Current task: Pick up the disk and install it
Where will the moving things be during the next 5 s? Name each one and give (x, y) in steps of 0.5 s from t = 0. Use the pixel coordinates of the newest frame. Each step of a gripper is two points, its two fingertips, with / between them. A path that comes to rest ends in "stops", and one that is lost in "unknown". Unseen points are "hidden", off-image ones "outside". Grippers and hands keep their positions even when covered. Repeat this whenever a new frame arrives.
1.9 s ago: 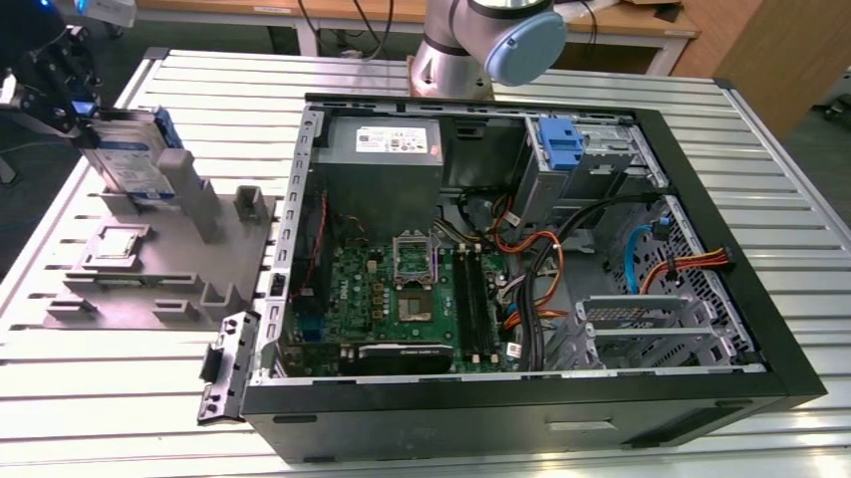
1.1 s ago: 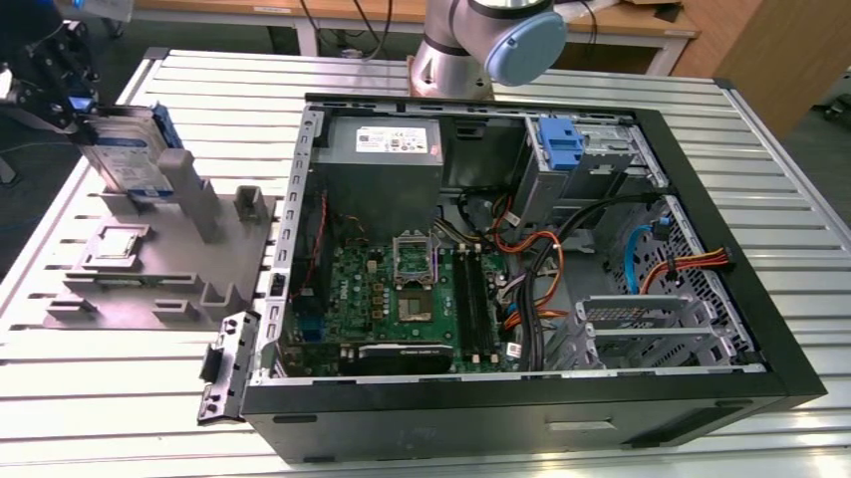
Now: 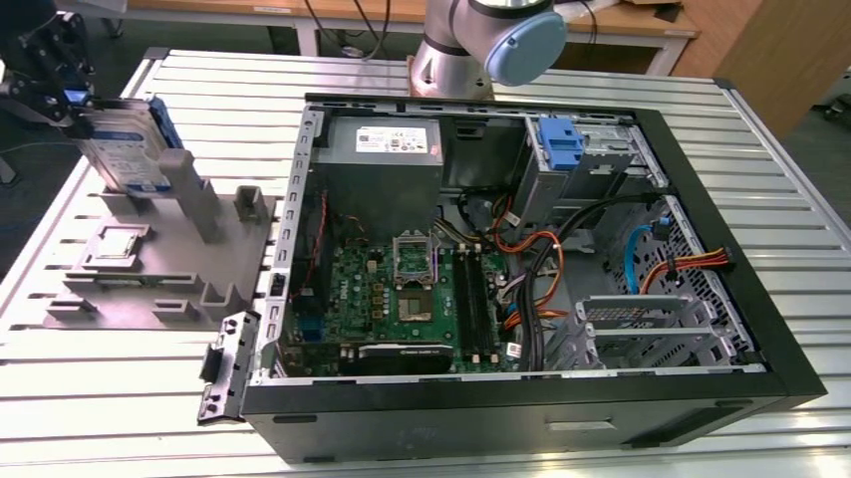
hard disk in blue caddy: (134, 150) (133, 148) (132, 146) (131, 145) (130, 143) (129, 141) (128, 140) (127, 139) (126, 136) stops
gripper: (94, 119)/(83, 136) (92, 117)/(81, 134) (90, 114)/(79, 131) (89, 112)/(78, 129) (88, 110)/(77, 127) (87, 109)/(76, 126) (87, 108)/(75, 125) (85, 106)/(74, 123) (83, 103)/(72, 120) stops

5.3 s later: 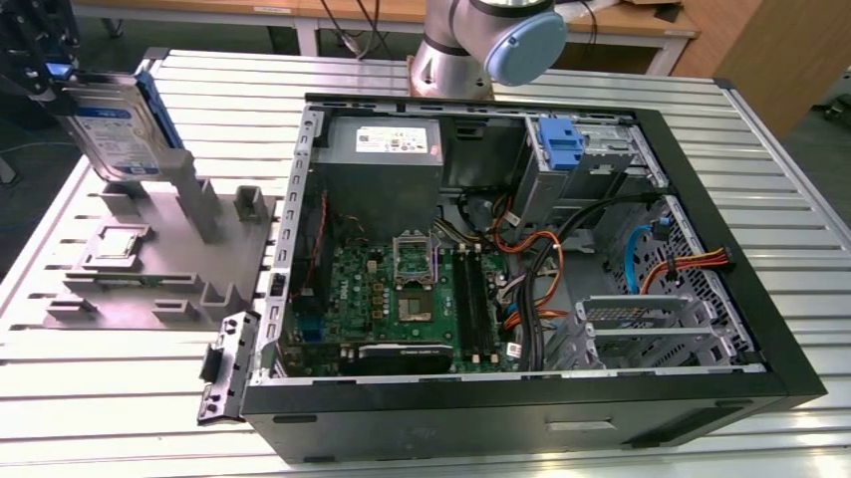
hard disk in blue caddy: (122, 130) (121, 128) (120, 127) (119, 126) (119, 123) (118, 122) (117, 120) (116, 119) (114, 116) stops
gripper: (79, 96)/(67, 113) (78, 94)/(66, 111) (77, 92)/(64, 109) (75, 90)/(63, 107) (74, 88)/(62, 105) (73, 86)/(61, 103) (72, 85)/(60, 102) (70, 81)/(57, 98) (69, 80)/(56, 97) (66, 76)/(53, 93) (64, 73)/(51, 90)

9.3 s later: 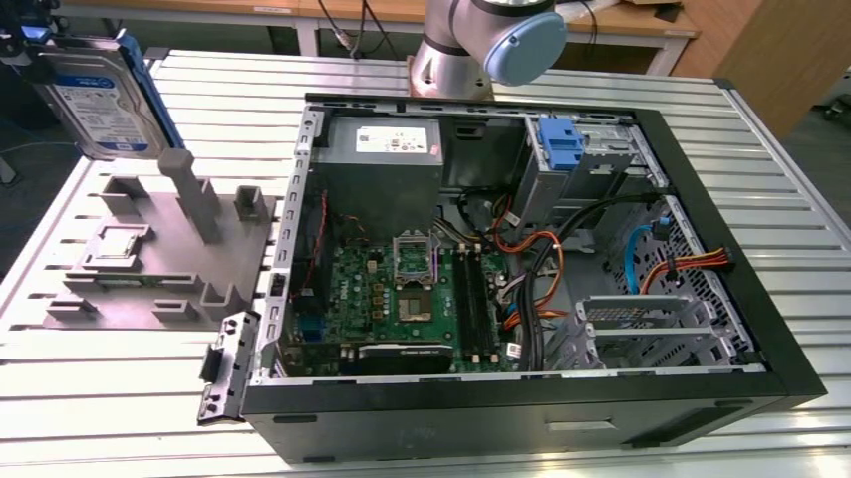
gripper: (59, 64)/(45, 81) (58, 63)/(45, 80) (57, 62)/(44, 78) (57, 61)/(43, 78) (56, 60)/(42, 77) (55, 59)/(42, 76) (54, 57)/(40, 73) (53, 57)/(40, 73) (52, 55)/(39, 72) (50, 51)/(36, 68) (48, 49)/(35, 66)

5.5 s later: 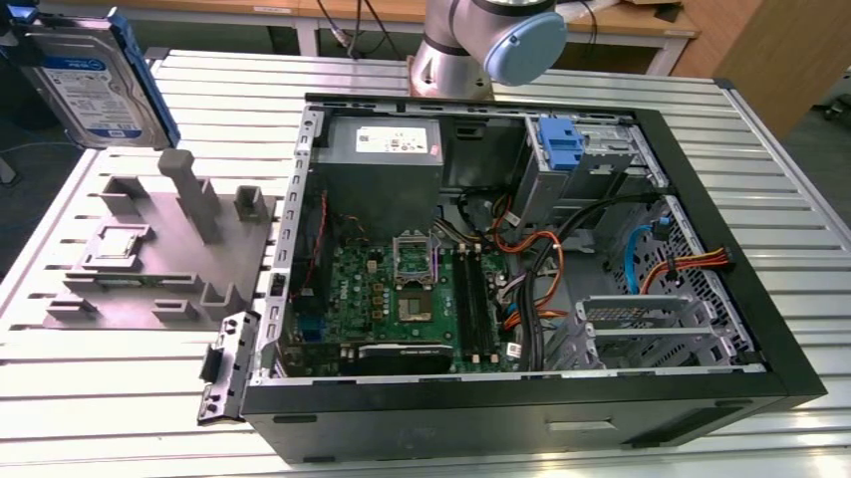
gripper: (47, 47)/(34, 64) (46, 45)/(32, 62) (45, 43)/(31, 60) (44, 42)/(30, 58) (43, 40)/(29, 57) (40, 37)/(26, 53) (39, 34)/(25, 51) stops

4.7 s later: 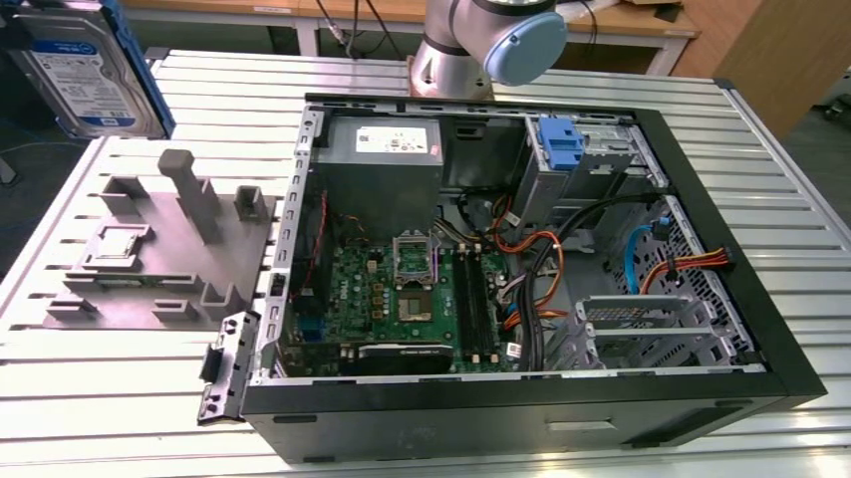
gripper: (36, 30)/(22, 47) (36, 29)/(21, 46) (35, 28)/(20, 44) (32, 24)/(17, 40) (32, 23)/(17, 40) (31, 21)/(16, 38) (29, 19)/(14, 36) (28, 17)/(13, 34) stops

